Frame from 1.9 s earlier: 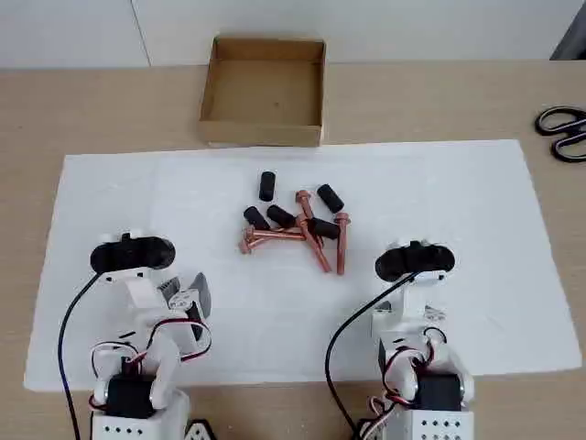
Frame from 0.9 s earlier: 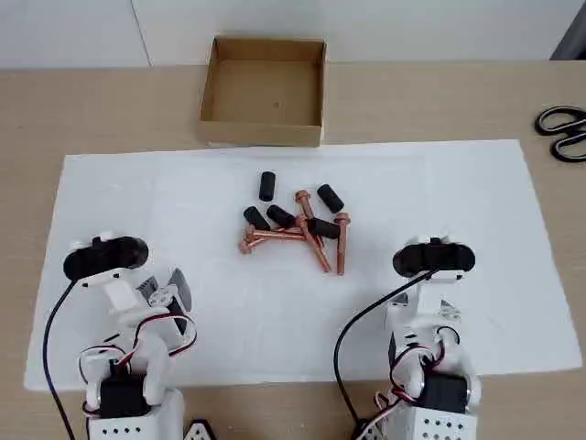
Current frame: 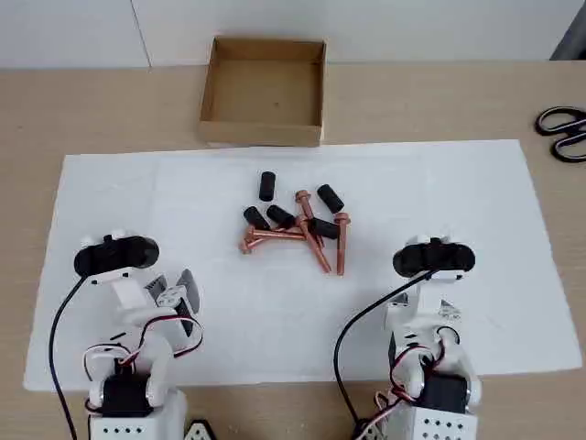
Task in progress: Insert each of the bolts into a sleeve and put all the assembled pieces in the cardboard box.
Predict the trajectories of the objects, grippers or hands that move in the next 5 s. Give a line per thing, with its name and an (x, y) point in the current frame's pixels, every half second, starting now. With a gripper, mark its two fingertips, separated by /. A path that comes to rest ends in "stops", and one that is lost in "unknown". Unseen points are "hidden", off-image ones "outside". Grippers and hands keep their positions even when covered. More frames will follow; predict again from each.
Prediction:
left gripper: (163, 276)/(188, 269) (163, 276)/(188, 269) (163, 276)/(188, 269) (126, 258)/(153, 248) (125, 238)/(152, 229) (126, 228)/(151, 218) (122, 230)/(146, 219) stops
right gripper: (413, 271)/(428, 271) (413, 271)/(428, 271) (410, 269)/(428, 267) (442, 244)/(469, 241) (412, 240)/(434, 230) (361, 229)/(361, 202) (331, 237)/(333, 211) (318, 239)/(322, 215) (317, 237)/(322, 218) (332, 238)/(337, 220) (357, 240)/(362, 222)

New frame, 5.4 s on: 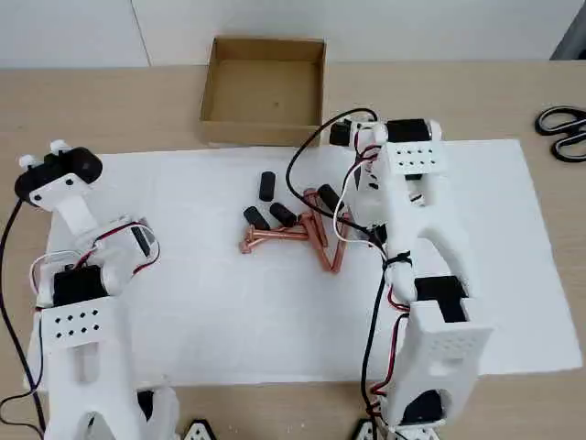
black sleeve: (381, 234) (377, 246) (375, 244) (372, 244) (370, 245) (376, 242) (408, 224) (438, 226) (442, 227) (462, 233) (473, 236)
left gripper: (121, 231)/(144, 220) (123, 235)/(146, 224) (123, 235)/(146, 224) (124, 236)/(147, 225) (125, 236)/(147, 226) (131, 233)/(154, 224) (166, 216)/(191, 212) (219, 200)/(243, 198) (258, 209)/(282, 210) (306, 222)/(330, 225) (330, 236)/(354, 240)
right gripper: (377, 241)/(382, 223) (375, 253)/(379, 235) (374, 252)/(378, 234) (371, 253)/(375, 234) (369, 253)/(372, 235) (375, 249)/(378, 231) (407, 232)/(409, 212) (436, 234)/(439, 214) (440, 235)/(444, 215) (460, 240)/(465, 221) (471, 244)/(476, 225)

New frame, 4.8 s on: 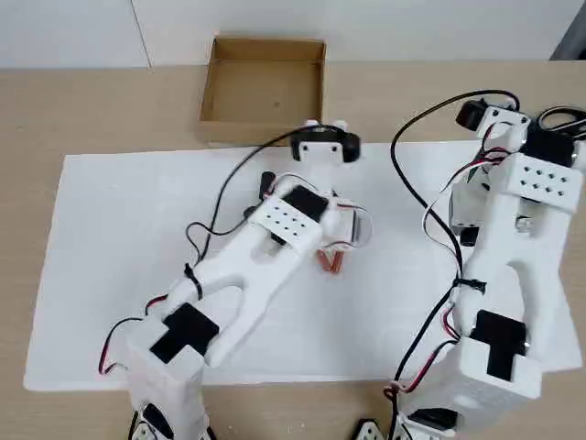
copper bolt: (342, 242) (342, 242) (341, 243) (339, 243) (338, 244) hidden hidden (179, 253) (190, 258) stops
left gripper: (326, 231)/(351, 235) (333, 236)/(358, 240) (334, 235)/(353, 238) (334, 234)/(348, 237) (324, 220)/(335, 222) (286, 206)/(298, 207) (230, 224)/(241, 224) (174, 241)/(185, 241) (185, 247)/(197, 247) stops
right gripper: (471, 244)/(476, 225) (471, 244)/(476, 225) (471, 244)/(476, 225) (471, 244)/(476, 225) (471, 244)/(476, 225) (464, 234)/(472, 217) (449, 209)/(462, 197) (433, 184)/(452, 177) stops

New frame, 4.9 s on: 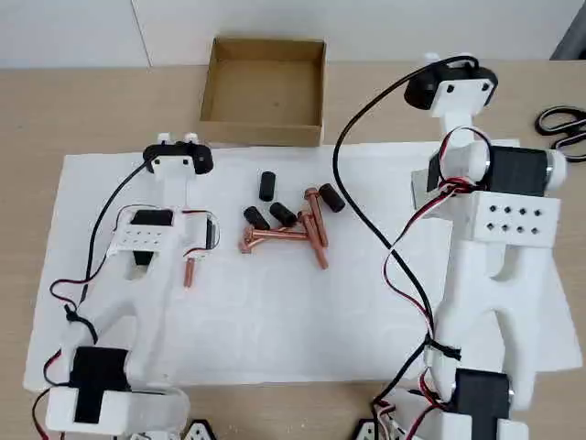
black sleeve: hidden hidden hidden hidden hidden (457, 192) (468, 203) (413, 224) (364, 242) (342, 244) (338, 247)
copper bolt: (191, 256) (191, 256) (194, 255) (191, 244) (186, 230) (190, 170) (190, 124) (180, 134) (190, 146) (271, 165) (299, 176)
left gripper: (188, 244)/(199, 245) (188, 244)/(199, 245) (190, 243)/(201, 244) (187, 230)/(198, 231) (180, 214)/(192, 214) (182, 152)/(195, 151) (183, 108)/(201, 106) (171, 119)/(191, 116) (180, 133)/(202, 128) (263, 151)/(282, 152) (290, 161)/(310, 163)
right gripper: (432, 186)/(451, 179) (432, 186)/(451, 179) (433, 186)/(452, 179) (433, 186)/(452, 179) (433, 186)/(452, 179) (440, 198)/(470, 191) (451, 210)/(480, 202) (399, 232)/(425, 223) (352, 250)/(376, 240) (330, 251)/(353, 241) (327, 252)/(350, 242)

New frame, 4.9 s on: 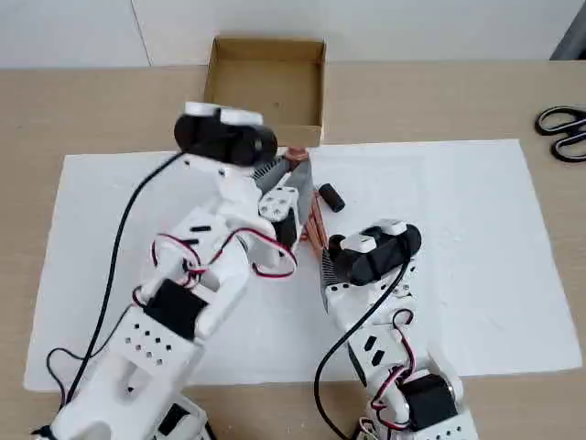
copper bolt: (296, 174) (311, 184) (327, 194) (339, 202) (336, 203) (333, 205) (331, 214) (331, 227) (332, 231) (333, 233) (333, 244)
left gripper: (287, 159)/(307, 160) (303, 168)/(323, 171) (319, 178)/(339, 182) (332, 186)/(352, 191) (328, 188)/(348, 192) (324, 189)/(344, 194) (322, 204)/(342, 206) (322, 218)/(341, 221) (322, 222)/(342, 226) (323, 223)/(345, 229) (313, 227)/(342, 243)

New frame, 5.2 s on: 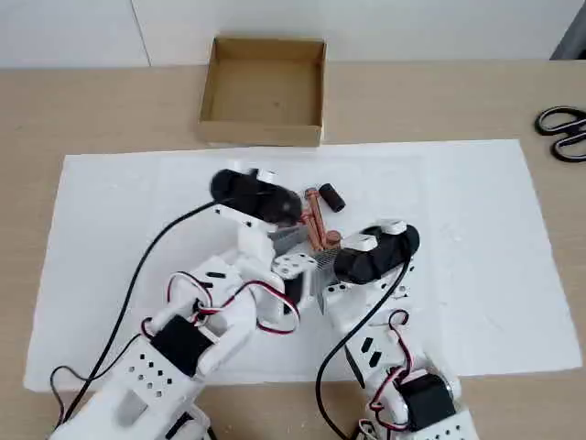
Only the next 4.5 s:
black sleeve: hidden (341, 249) (352, 213) hidden hidden hidden hidden (312, 94) stops
copper bolt: (333, 249) (341, 247) (352, 211) hidden hidden hidden hidden (312, 98) stops
left gripper: (309, 229)/(340, 249) (218, 205)/(263, 209) (184, 213)/(227, 207) (178, 220)/(220, 212) (179, 226)/(220, 219) (179, 232)/(220, 225) (179, 227)/(218, 217) (179, 220)/(216, 206) (180, 219)/(215, 201) (183, 220)/(214, 200)
right gripper: (325, 253)/(348, 243) (329, 252)/(353, 243) (339, 217)/(364, 207) (328, 177)/(351, 168) (311, 136)/(332, 128) (294, 94)/(312, 88) (298, 91)/(320, 85) (307, 96)/(333, 91) (314, 141)/(337, 129) (308, 181)/(322, 162)

